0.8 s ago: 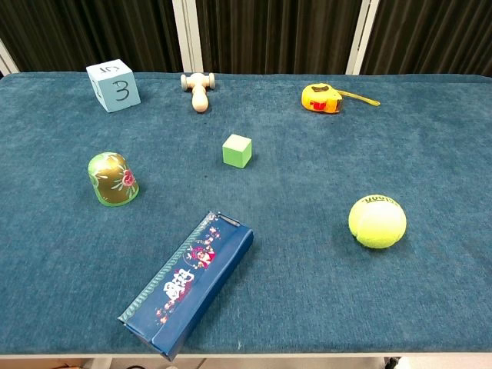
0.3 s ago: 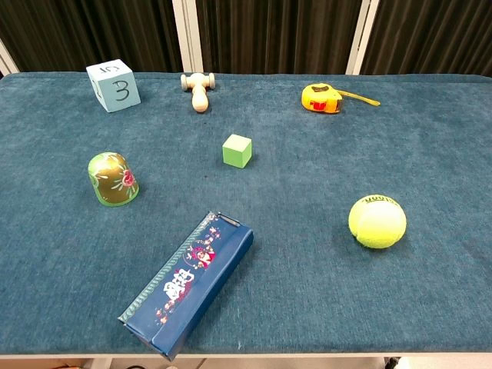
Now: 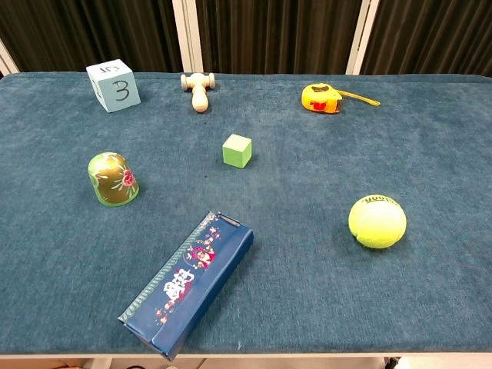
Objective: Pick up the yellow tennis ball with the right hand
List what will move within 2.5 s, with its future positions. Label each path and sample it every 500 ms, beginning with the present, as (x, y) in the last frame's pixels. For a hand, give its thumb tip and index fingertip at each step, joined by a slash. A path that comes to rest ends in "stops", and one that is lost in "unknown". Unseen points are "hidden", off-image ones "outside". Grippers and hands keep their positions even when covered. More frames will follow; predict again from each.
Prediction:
yellow tennis ball: (377, 221) (377, 221) (377, 221) (377, 221) (377, 177) (452, 2)
five-fingered robot hand: outside (490, 227)/(439, 139) (430, 251)/(385, 171) (398, 257)/(363, 201) (389, 202)/(371, 154) outside

